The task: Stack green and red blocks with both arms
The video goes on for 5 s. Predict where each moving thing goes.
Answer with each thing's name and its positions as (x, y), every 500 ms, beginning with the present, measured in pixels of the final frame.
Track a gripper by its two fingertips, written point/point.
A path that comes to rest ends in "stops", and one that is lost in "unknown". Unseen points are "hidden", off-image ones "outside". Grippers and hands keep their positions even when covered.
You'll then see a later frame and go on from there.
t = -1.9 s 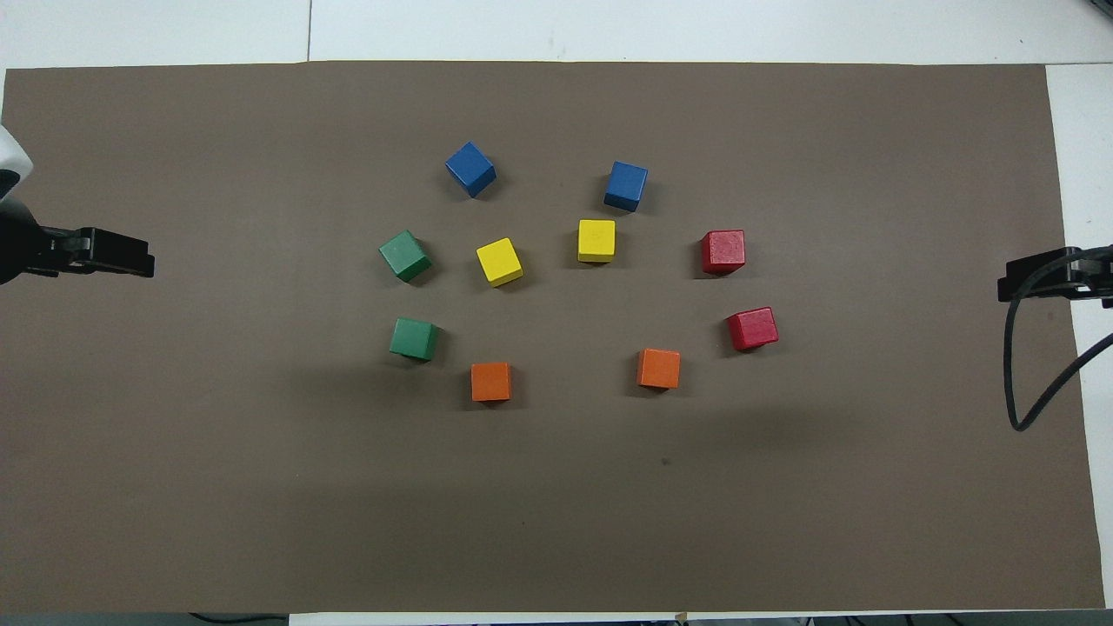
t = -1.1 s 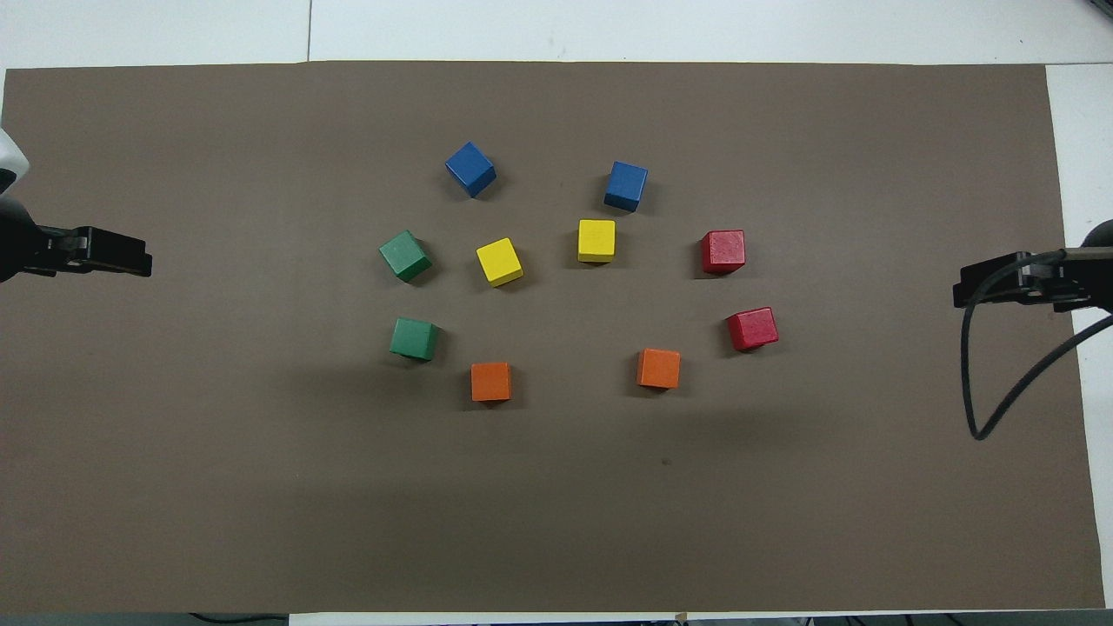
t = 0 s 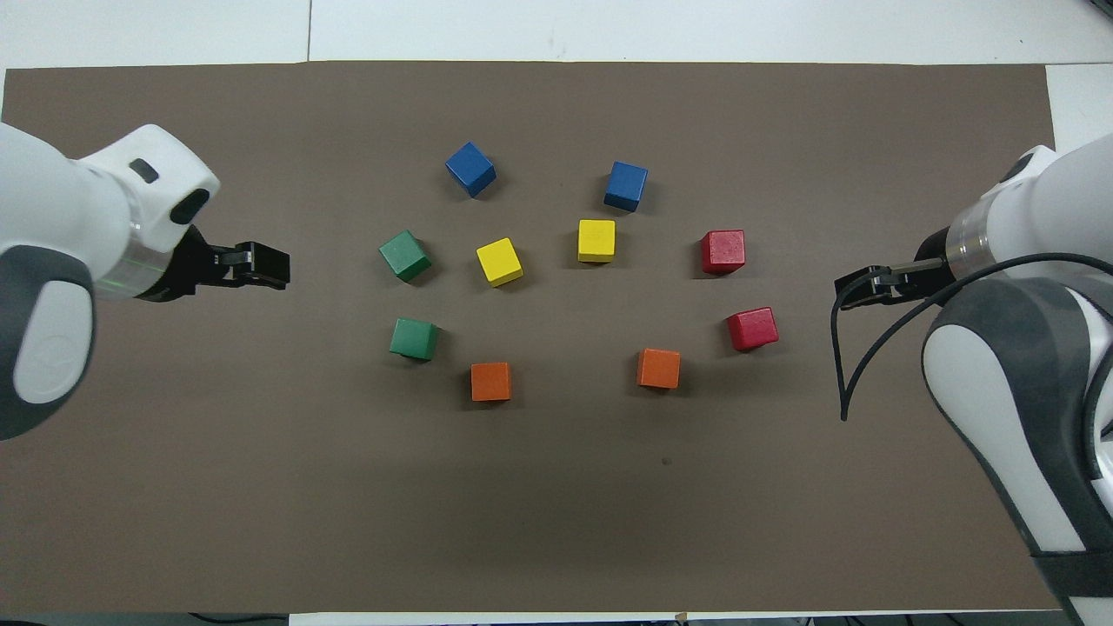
green block: (412, 339) (412, 339) (412, 339) (412, 339) (412, 339) (412, 339) (400, 337) (348, 318) (251, 291) (189, 277) (201, 277)
red block: (751, 329) (751, 329) (751, 329) (751, 329) (751, 329) (751, 329) (751, 329) (751, 329) (806, 312) (877, 292) (885, 288)
robot's left gripper: (272, 277)/(188, 282) (384, 299)/(312, 306) (419, 319)/(354, 321) (432, 327)/(369, 328) (442, 331)/(381, 332) (441, 331)/(381, 332) (430, 333)/(395, 333) (337, 297)/(298, 298) (217, 268)/(179, 271) (205, 267)/(168, 273) (216, 267)/(180, 273)
robot's right gripper: (926, 292)/(847, 299) (876, 291)/(804, 300) (836, 283)/(769, 293) (806, 303)/(742, 310) (797, 316)/(735, 323) (796, 319)/(734, 326) (792, 322)/(731, 328) (774, 325)/(731, 330) (787, 314)/(751, 316) (920, 293)/(882, 289) (898, 284)/(862, 285)

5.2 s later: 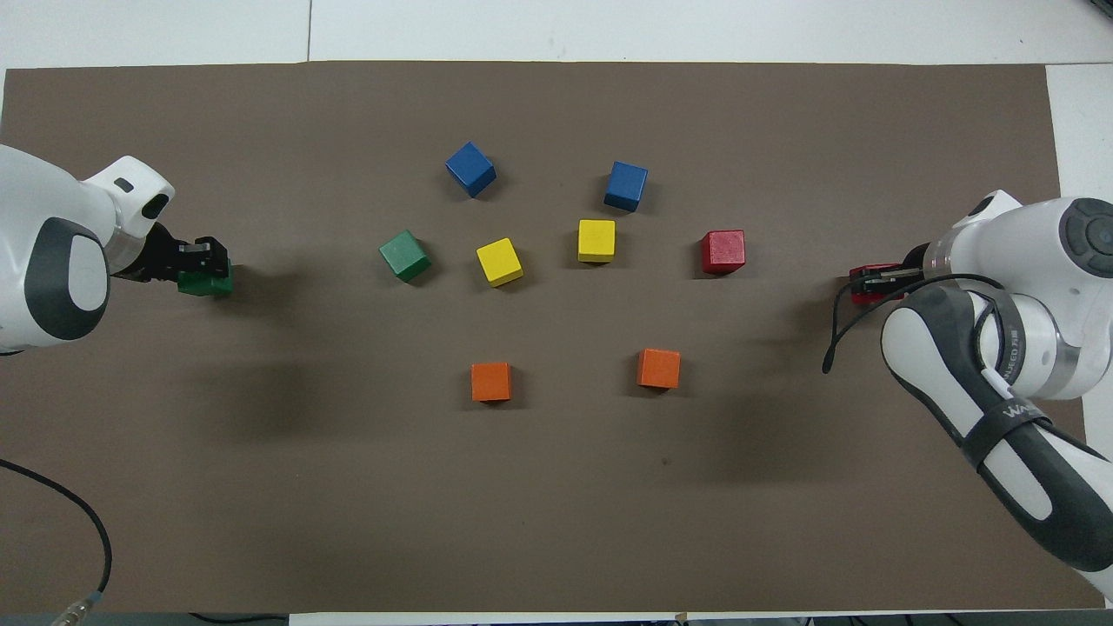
green block: (405, 256) (405, 256) (405, 256) (405, 256) (405, 256) (405, 256) (405, 256) (405, 256) (381, 255) (340, 254) (299, 253)
red block: (723, 250) (723, 250) (723, 250) (723, 250) (723, 250) (723, 250) (723, 250) (723, 250) (728, 247) (736, 242) (745, 237)
robot's left gripper: (218, 267)/(183, 273) (225, 272)/(190, 277) (231, 263)/(171, 273) (261, 213)/(199, 237) (367, 209)/(311, 243) (408, 216)/(354, 249) (423, 224)/(370, 255) (426, 235)/(374, 265) (426, 233)/(375, 264) (423, 239)/(387, 261) (366, 235)/(332, 251)
robot's right gripper: (894, 283)/(858, 284) (887, 293)/(852, 296) (886, 295)/(852, 299) (904, 294)/(845, 300) (931, 248)/(864, 256) (845, 213)/(772, 219) (791, 207)/(723, 213) (772, 209)/(707, 213) (758, 227)/(697, 229) (751, 242)/(696, 244) (739, 247)/(705, 247)

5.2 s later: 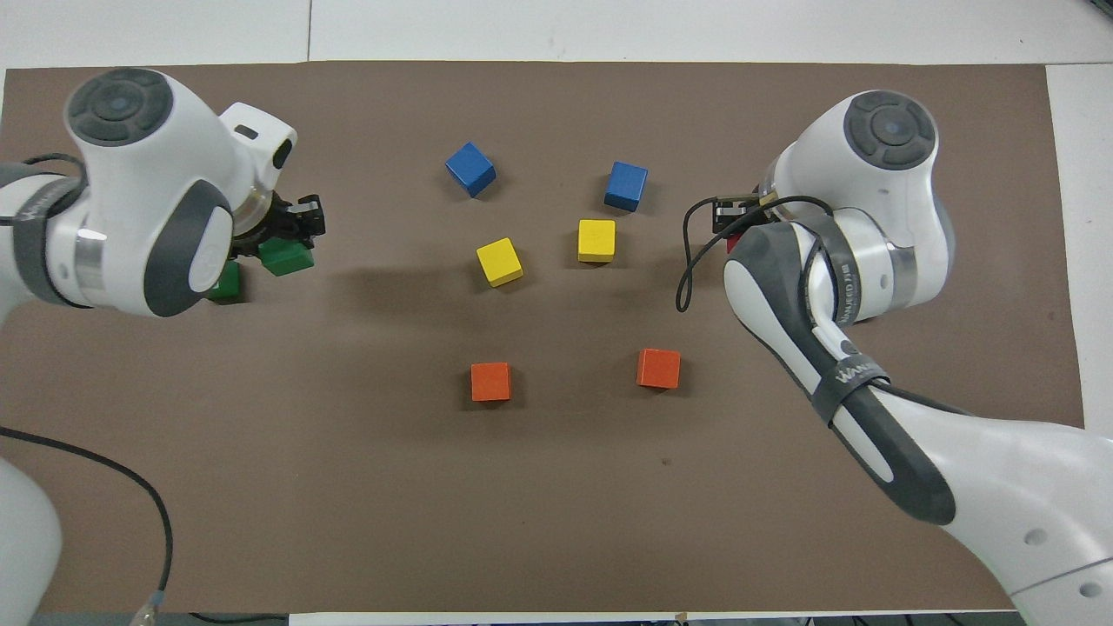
green block: (283, 252) (193, 253) (166, 259) (169, 265) (172, 268) (180, 270) (185, 273) stops
red block: (748, 235) (859, 233) (910, 259) (915, 277) (914, 288) (901, 293) (900, 306) (899, 306) (899, 290) stops
robot's left gripper: (304, 239)/(265, 251) (203, 247)/(165, 252) (192, 249)/(155, 249) (192, 256)/(155, 260) (197, 257)/(160, 262) (203, 261)/(166, 266) (205, 264)/(169, 269) (207, 267)/(171, 272) (217, 267)/(156, 274) (185, 252)/(116, 261) (141, 270)/(64, 280)
robot's right gripper: (767, 230)/(730, 229) (882, 216)/(841, 219) (932, 250)/(891, 255) (932, 276)/(893, 281) (923, 284)/(885, 289) (914, 287)/(876, 293) (913, 302)/(876, 308) (915, 295)/(878, 300) (916, 280)/(879, 286) stops

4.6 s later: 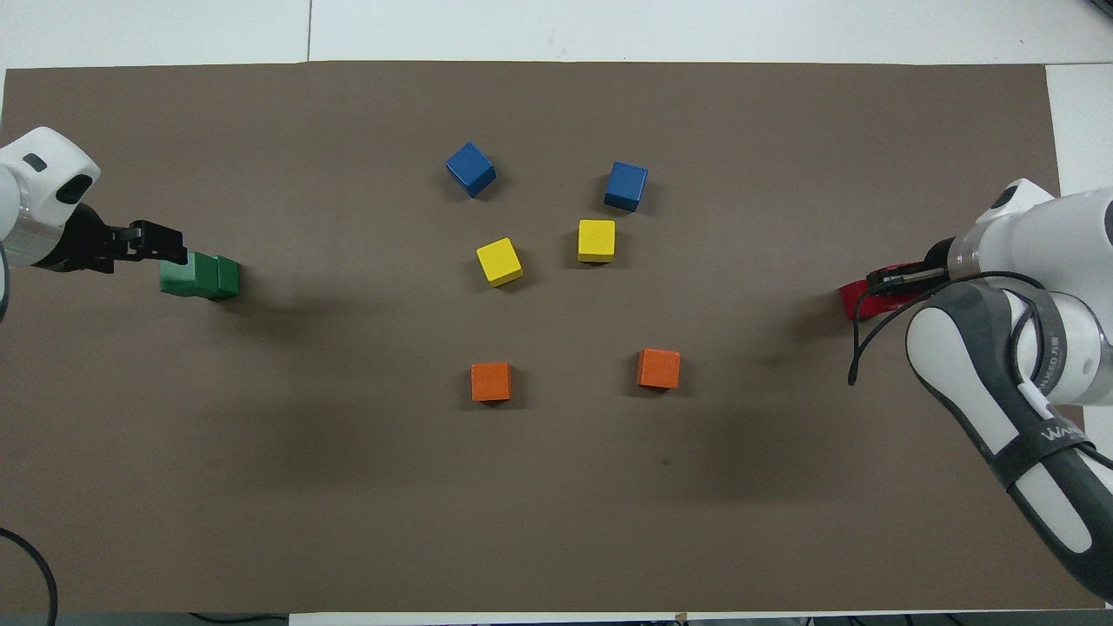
robot's left gripper: (177, 253)/(108, 262) (133, 276)/(54, 285) (103, 307)/(16, 316) (134, 315)/(46, 319) (129, 299)/(41, 303) (144, 291)/(54, 299) (142, 290)/(52, 298) (140, 290)/(50, 298) (142, 289)/(51, 298) (156, 290)/(65, 296) (156, 290)/(65, 296)
robot's right gripper: (912, 279)/(875, 284) (909, 281)/(872, 285) (906, 279)/(870, 284) (896, 279)/(860, 284) (896, 279)/(860, 285) (898, 283)/(862, 289) (897, 286)/(861, 292) (900, 287)/(865, 293) (900, 287)/(863, 293) (916, 284)/(854, 294) (929, 266)/(863, 276)

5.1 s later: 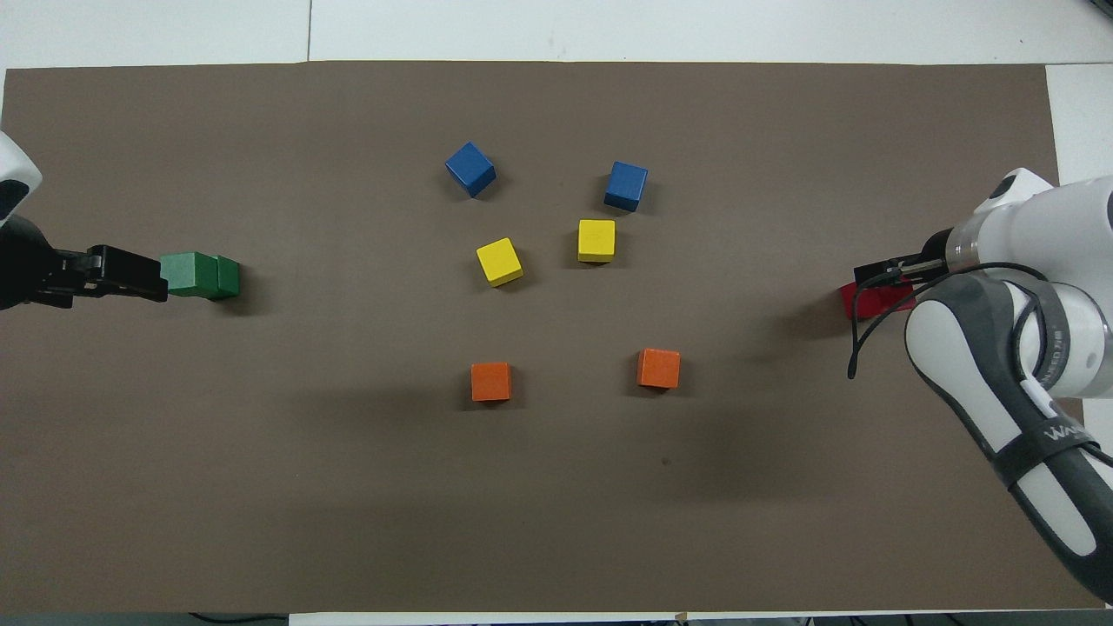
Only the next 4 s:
robot's right gripper: (934, 262)/(867, 271) (1050, 274)/(962, 285) (1105, 291)/(1011, 301) (1091, 297)/(996, 304) (1108, 305)/(1010, 313) (1109, 305)/(1009, 315) (1110, 289)/(1010, 299) stops

